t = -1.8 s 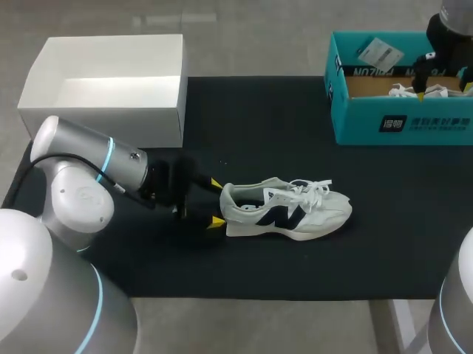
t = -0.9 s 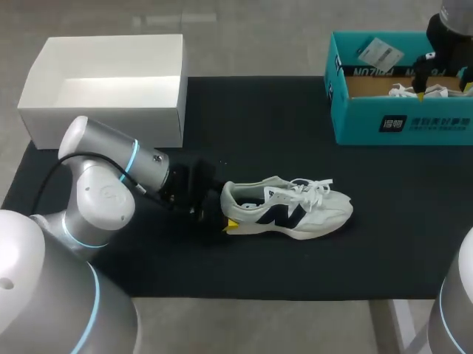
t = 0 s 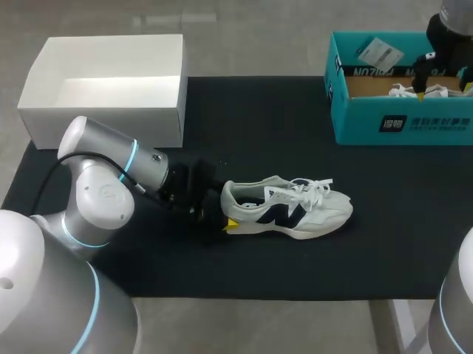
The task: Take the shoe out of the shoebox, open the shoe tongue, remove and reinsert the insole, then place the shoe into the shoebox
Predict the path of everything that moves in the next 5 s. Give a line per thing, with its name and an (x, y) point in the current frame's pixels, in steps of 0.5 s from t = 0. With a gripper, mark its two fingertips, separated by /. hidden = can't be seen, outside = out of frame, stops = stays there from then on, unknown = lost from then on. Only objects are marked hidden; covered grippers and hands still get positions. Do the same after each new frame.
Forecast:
robot's right gripper: (420, 99)/(458, 91) (417, 98)/(455, 92) (382, 108)/(422, 111) (334, 134)/(374, 137) (297, 146)/(337, 149) (264, 168)/(302, 168) (252, 191)/(290, 192) (263, 196)/(299, 195) (283, 192)/(292, 192) (309, 192)/(310, 192) (341, 199)/(342, 199)

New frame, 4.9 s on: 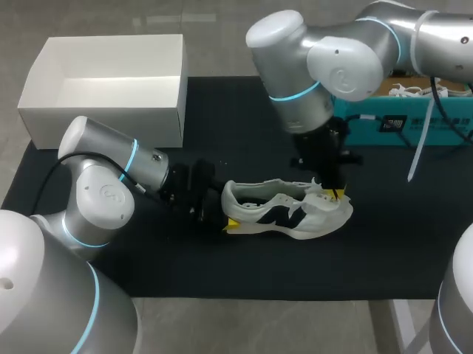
robot's right gripper: (339, 199)/(340, 199) (342, 197)/(348, 198) (303, 171)/(337, 168) (265, 158)/(301, 144) (263, 169)/(290, 146) (275, 178)/(286, 155) (277, 166)/(278, 163) (275, 176)/(275, 176) (273, 183)/(273, 183) (265, 186)/(265, 186) (272, 193)/(272, 193)

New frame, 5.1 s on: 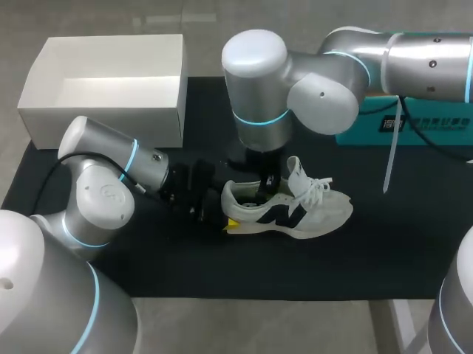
black insole with white logo: (285, 212) (285, 212) (285, 212) (285, 212) (285, 212) (285, 213) (285, 214) (285, 215) (286, 213) (287, 209) (285, 197)
robot's right gripper: (274, 195)/(274, 195) (274, 200)/(274, 200) (275, 201)/(275, 201) (278, 207)/(278, 207) (277, 205)/(277, 205) (276, 213)/(279, 202) (274, 223)/(278, 207) (276, 217)/(277, 216) (280, 216)/(280, 215) (286, 205)/(286, 204) (282, 187)/(283, 186)

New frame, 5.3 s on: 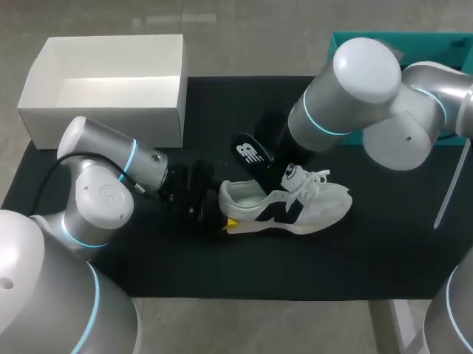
black insole with white logo: (278, 184) (267, 164) (264, 149) (266, 145) (264, 134) (260, 114) (256, 95) (261, 91) (270, 98) (279, 100) (284, 119)
robot's right gripper: (273, 170)/(273, 169) (260, 146)/(260, 145) (259, 124)/(259, 123) (263, 127)/(264, 126) (263, 121)/(264, 120) (260, 92)/(260, 92) (259, 79)/(259, 78) (272, 79)/(273, 78) (278, 88)/(278, 87) (287, 88)/(288, 87) (292, 104)/(292, 103)

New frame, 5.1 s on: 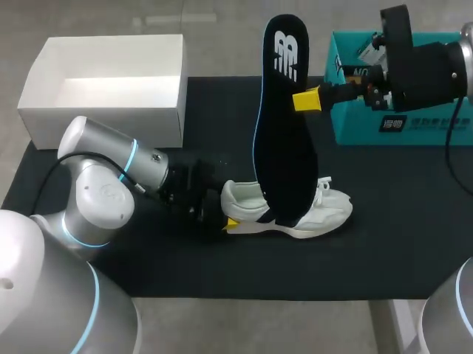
black insole with white logo: (285, 123) (297, 128) stops
robot's left gripper: (237, 201)/(238, 224) (237, 201)/(238, 224) (237, 201)/(238, 224) (237, 201)/(238, 224) (236, 190)/(234, 219) (231, 186)/(228, 215) (230, 185)/(228, 214) (232, 180)/(232, 210) (231, 175)/(230, 205) stops
robot's right gripper: (295, 105)/(295, 104) (307, 112)/(308, 112) stops

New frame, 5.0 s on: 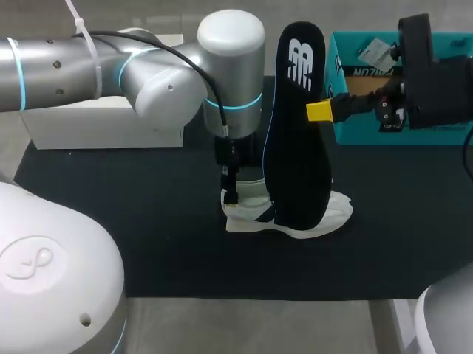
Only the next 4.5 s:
white and navy sneaker: (286, 206) (286, 206) (286, 206) (286, 206) (286, 206) (286, 205) (286, 205) (281, 202) (274, 198) (269, 195)
robot's left gripper: (234, 174)/(232, 205) (234, 174)/(232, 205) (248, 159)/(247, 190) (267, 162)/(266, 191) (275, 176)/(274, 189) (275, 182)/(275, 183) (275, 182)/(275, 183) (275, 182)/(275, 183) (273, 182)/(273, 183) (259, 171)/(258, 171)

